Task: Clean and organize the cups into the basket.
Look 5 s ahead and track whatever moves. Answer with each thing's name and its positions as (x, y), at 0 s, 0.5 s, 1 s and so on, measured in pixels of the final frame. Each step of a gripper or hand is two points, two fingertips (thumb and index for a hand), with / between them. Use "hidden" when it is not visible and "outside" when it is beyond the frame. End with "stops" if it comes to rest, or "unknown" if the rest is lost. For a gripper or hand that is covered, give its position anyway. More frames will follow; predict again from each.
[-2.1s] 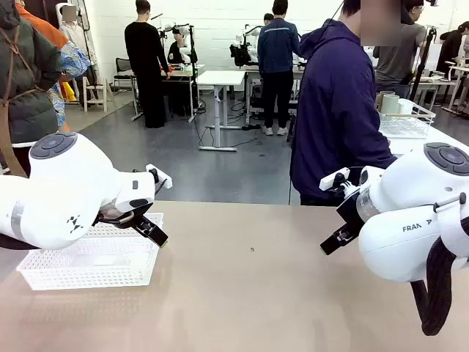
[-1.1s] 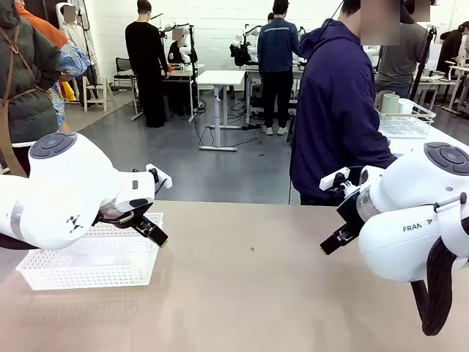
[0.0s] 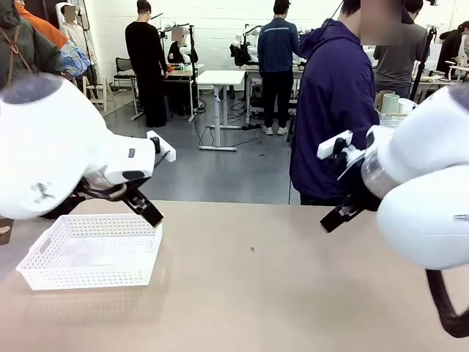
blue cloth: hidden hidden hidden (414, 146) (411, 109) (407, 101) (408, 91) (410, 77) (409, 92) (408, 113) (407, 135)
hand on the left: outside outside outside (432, 108)/(436, 114) (423, 85)/(426, 90) outside outside (413, 72)/(418, 73) (411, 84)/(415, 86) (408, 100)/(413, 103) (405, 115)/(410, 119)
robot's left gripper: (156, 222)/(132, 200) (124, 210)/(96, 181) (136, 207)/(109, 185) (101, 169)/(93, 180) (28, 159)/(34, 196) outside outside stops
robot's right gripper: (356, 208)/(327, 227) (412, 187)/(373, 211) (394, 195)/(359, 211) (437, 201)/(436, 184) outside outside outside stops

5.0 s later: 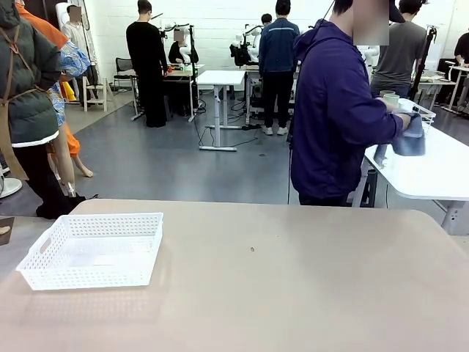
blue cloth: (407, 135) (408, 125) (408, 116) (410, 111) (413, 121) (409, 128) (409, 132) (410, 131) (406, 126) (411, 127) (419, 151)
hand on the left: (405, 115)/(410, 119) (406, 109)/(410, 112) (406, 103)/(411, 105) (407, 101)/(413, 104) (409, 110)/(416, 117) (408, 113)/(415, 120) (410, 116)/(417, 124) (408, 115)/(415, 121) (400, 114)/(406, 120) (406, 123)/(413, 130) (414, 142)/(418, 148)
hand on the right: (388, 103)/(396, 108) outside outside outside outside outside (407, 100)/(417, 95) outside outside outside (403, 106)/(411, 96)

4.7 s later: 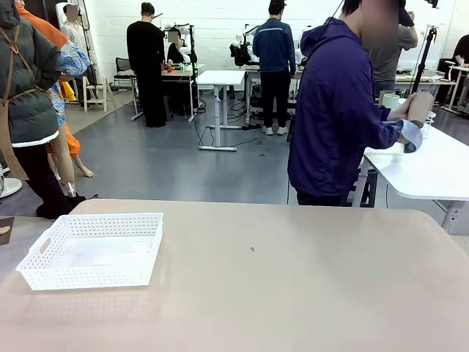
brown cup: (419, 109) (410, 114) (390, 163) (371, 212) (355, 252) stops
blue cloth: (407, 135) (427, 161) (427, 161) (427, 161) (426, 160) (422, 154) (419, 147) (413, 141) (421, 113) (430, 97) (421, 95)
hand on the left: (405, 131)/(410, 138) (421, 149)/(424, 155) (391, 181)/(392, 195) (362, 213)/(361, 235) (345, 231)/(343, 258) (379, 195)/(379, 213) (412, 159)/(415, 168) outside outside outside outside
hand on the right: (407, 105)/(415, 95) (400, 107)/(407, 98) (399, 126)/(410, 125) (398, 145)/(413, 151) (397, 158)/(413, 169) (393, 147)/(402, 148) (390, 136)/(392, 128) outside outside outside outside
robot's left gripper: outside outside outside outside outside outside outside outside outside (3, 217)/outside (25, 211)/outside
robot's right gripper: outside outside outside outside outside outside outside outside outside outside (450, 236)/(464, 262)

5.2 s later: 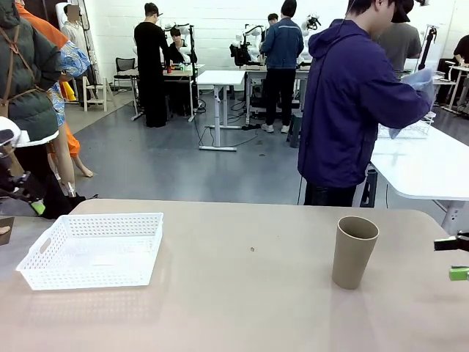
blue cloth: (415, 93) (388, 137) (387, 136) (391, 131) (394, 132) (396, 132) (400, 132) (401, 129) (401, 126) (412, 117) (414, 119)
hand on the left: outside outside outside outside outside outside outside outside outside (421, 96)/(432, 99) (418, 107)/(427, 110)
robot's left gripper: (39, 211)/outside (46, 221)/(4, 224) (44, 236)/(2, 237) (44, 235)/(2, 237) (48, 239)/(8, 240) (52, 242)/(12, 244) (51, 243)/(12, 244) (49, 243)/(10, 244) (49, 243)/(10, 244) (50, 246)/(12, 245) (54, 254)/(17, 251)
robot's right gripper: (436, 247)/(450, 273) (431, 251)/(445, 278) (431, 251)/(445, 277) (431, 251)/(445, 277) (421, 257)/(437, 286) (387, 275)/(403, 303) (374, 262)/(384, 288) (371, 255)/(377, 278) (371, 254)/(377, 278) (368, 253)/(374, 276) (359, 247)/(363, 269)

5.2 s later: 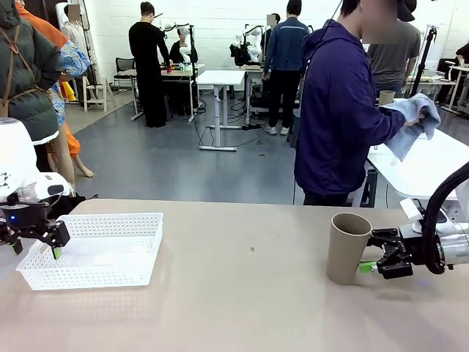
brown cup: (347, 248) (344, 250) (341, 251) (340, 253) (340, 254) (341, 254) (352, 230) (373, 186) (384, 164) stops
white plastic basket: (95, 251) (95, 251) (95, 251) (95, 251) (96, 251) (96, 251) (106, 250) (131, 249) (169, 252) (203, 257) (218, 261)
blue cloth: (412, 123) (412, 120) (412, 117) (415, 122) (418, 131) (407, 121) (398, 109) (405, 105) (410, 104) (405, 109) (403, 117)
pale green cup: hidden hidden hidden (411, 106) (408, 108) (411, 104) (411, 97) (413, 94) hidden hidden (418, 91)
hand on the left: (416, 114)/(424, 117) (415, 116)/(423, 119) (415, 118)/(422, 121) (417, 118)/(426, 122) (419, 116)/(430, 121) (411, 117)/(418, 121) (403, 115)/(408, 119) (406, 111)/(413, 113) (409, 109)/(418, 110) (409, 109)/(420, 109) outside
hand on the right: outside outside outside outside (408, 106)/(422, 98) (418, 110)/(431, 104) (422, 106)/(431, 102) outside outside outside (407, 102)/(415, 96)
robot's left gripper: (55, 256)/(19, 253) (56, 257)/(18, 254) (54, 262)/(23, 259) (51, 263)/(27, 260) (42, 264)/(37, 263) (40, 263)/(38, 263) (50, 263)/(48, 263) (76, 259)/(74, 259) (116, 254)/(113, 254) (146, 260)/(143, 259) (162, 265)/(159, 265)
robot's right gripper: (356, 245)/(359, 267) (346, 248)/(353, 271) (339, 248)/(348, 272) (331, 258)/(335, 266) (332, 257)/(338, 269) (333, 254)/(342, 274) (341, 231)/(350, 252) (369, 181)/(376, 200) (374, 165)/(383, 183) (378, 160)/(386, 177) (376, 165)/(384, 181)

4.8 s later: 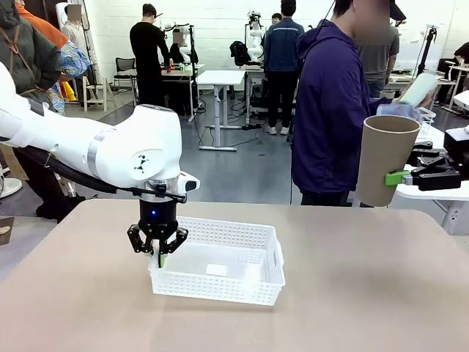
brown cup: (386, 159) (384, 165) (384, 164) (331, 170) (272, 193) (249, 222) (239, 249) (237, 262) (243, 270) stops
blue cloth: (399, 115) (409, 119) (400, 121) hidden (407, 146) (405, 146) (397, 148) hidden hidden hidden hidden
hand on the right: (424, 103)/(432, 94) (383, 101)/(390, 98) (400, 111)/(408, 117) outside outside outside outside outside outside outside outside
robot's right gripper: (377, 161)/(385, 178) (375, 168)/(383, 183) (375, 167)/(383, 182) (338, 169)/(347, 185) (274, 196)/(280, 212) (251, 218)/(253, 237) (245, 244)/(246, 261) (243, 261)/(245, 278) (247, 258)/(249, 278) (248, 252)/(250, 272) (264, 197)/(264, 216)

